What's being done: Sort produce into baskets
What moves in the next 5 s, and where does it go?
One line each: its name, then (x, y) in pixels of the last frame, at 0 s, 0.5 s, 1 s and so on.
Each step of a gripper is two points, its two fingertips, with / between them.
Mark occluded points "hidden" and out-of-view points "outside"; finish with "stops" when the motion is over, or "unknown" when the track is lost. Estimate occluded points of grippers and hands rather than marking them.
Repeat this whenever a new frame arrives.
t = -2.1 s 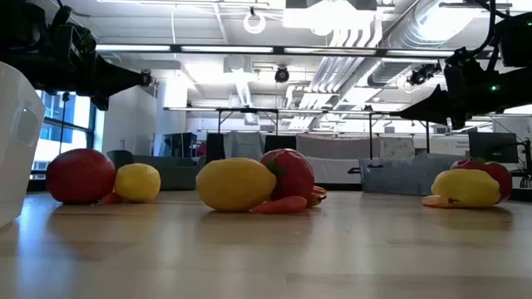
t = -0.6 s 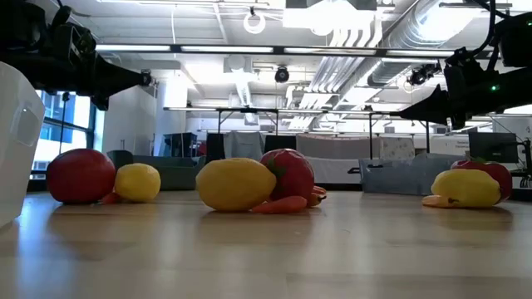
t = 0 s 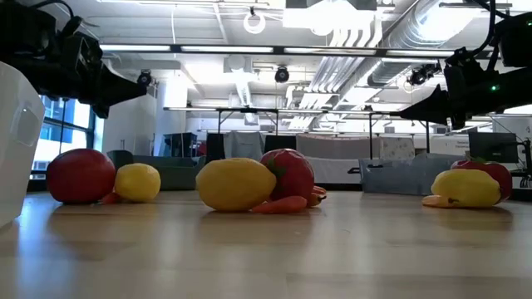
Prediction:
robot's left gripper: (146, 92)/(146, 92) (146, 91)/(146, 91) (147, 62)/(147, 62) (145, 49)/(145, 49) (143, 45)/(143, 45) (145, 63)/(145, 63) (146, 25)/(146, 25) (180, 34)/(180, 34) (204, 58)/(204, 58) (202, 78)/(202, 77) (117, 76)/(109, 57)

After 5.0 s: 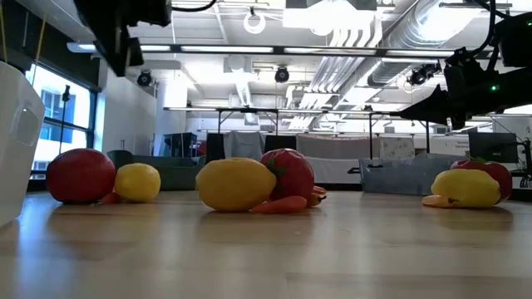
small yellow lemon: (137, 183) (137, 183) (137, 183) (137, 183) (137, 183) (137, 183) (137, 183) (137, 183) (137, 183) (137, 183) (155, 179)
robot's left gripper: (117, 76)/(109, 57) (104, 112)/(87, 91) (83, 137)/(67, 121) (104, 61)/(99, 35) (108, 73)/(106, 62) (110, 102)/(108, 98) (120, 144)/(138, 130) (132, 170)/(161, 160) (133, 171)/(163, 162) (127, 187)/(156, 181) (153, 182)/(168, 176)

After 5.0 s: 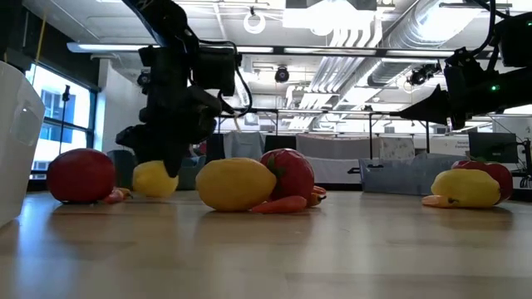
small yellow lemon: (155, 179) (197, 146) (177, 143) (174, 155) (170, 165) hidden hidden hidden hidden hidden hidden
robot's left gripper: (153, 182)/(168, 176) (193, 148)/(206, 143) (173, 145)/(185, 142) (169, 158)/(180, 157) (164, 165)/(181, 164) (175, 136)/(191, 133) (197, 106)/(212, 99) (200, 101)/(213, 92) (242, 78)/(252, 64) (271, 103)/(280, 87) (288, 135)/(301, 121)

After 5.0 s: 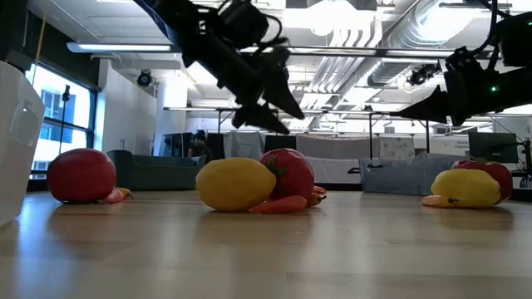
yellow lemon: hidden hidden hidden hidden hidden hidden hidden (160, 145) (172, 160) (176, 164) hidden
robot's left gripper: (288, 135)/(301, 121) (273, 152)/(294, 138) (274, 174)/(299, 161) (279, 188)/(304, 175) (276, 191)/(297, 183) (271, 172)/(281, 169) (202, 140)/(213, 139) (153, 151)/(163, 150) (167, 172)/(175, 170) (166, 172)/(179, 170) (176, 134)/(187, 130)
robot's right gripper: (401, 116)/(401, 116) (401, 116)/(401, 116) (400, 116)/(400, 116) (400, 117)/(400, 117) (400, 116)/(400, 116) (400, 117)/(400, 117) (400, 118)/(400, 118) (400, 117)/(400, 117) (400, 118)/(400, 118) (400, 117)/(400, 117) (398, 102)/(398, 102)

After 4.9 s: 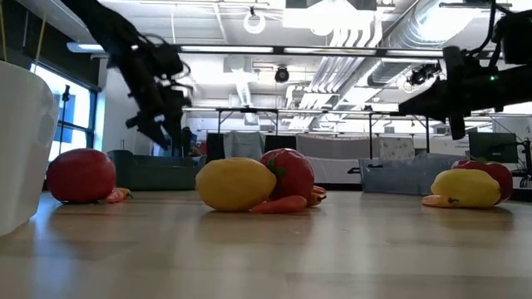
oblong yellow lemon: (465, 189) (465, 189) (465, 189) (465, 189) (465, 189) (466, 189) (467, 189) (477, 189) (502, 189) (518, 189) (524, 189)
red tomato: (481, 181) (481, 181) (481, 181) (481, 181) (481, 181) (482, 181) (482, 181) (487, 181) (500, 181) (506, 182) (509, 182)
robot's left gripper: (170, 147)/(183, 144) (201, 96)/(206, 91) (210, 100)/(213, 96) (222, 101)/(225, 97) (237, 117)/(240, 113) (243, 121)/(246, 118) stops
robot's right gripper: (398, 109)/(398, 109) (398, 106)/(398, 106) (408, 111)/(408, 111) (407, 103)/(410, 111) (402, 89)/(409, 107) (415, 115)/(425, 128) (441, 160)/(444, 166) (447, 186)/(446, 188) (470, 184)/(459, 184) (521, 154)/(494, 158) (521, 119)/(511, 126)

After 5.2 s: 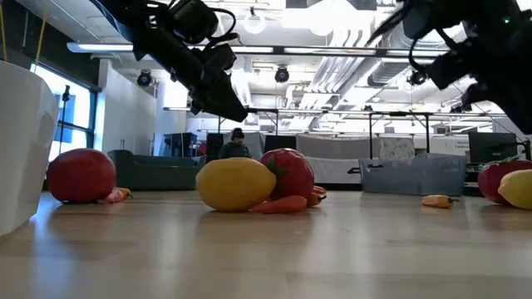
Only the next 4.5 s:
oblong yellow lemon: (524, 189) (524, 189) (525, 190) (510, 182) (411, 118) (303, 36) (298, 20) (294, 5) stops
robot's left gripper: (243, 120)/(246, 117) (243, 120)/(246, 117) (243, 120)/(246, 117) (243, 121)/(246, 117) (255, 99)/(255, 96) (273, 50)/(272, 43) (282, 30)/outside (286, 11)/outside (303, 8)/outside (304, 2)/outside
robot's right gripper: outside outside/(511, 165) outside/(512, 186) outside (360, 95)/(361, 109) (295, 2)/(296, 19) outside outside stops

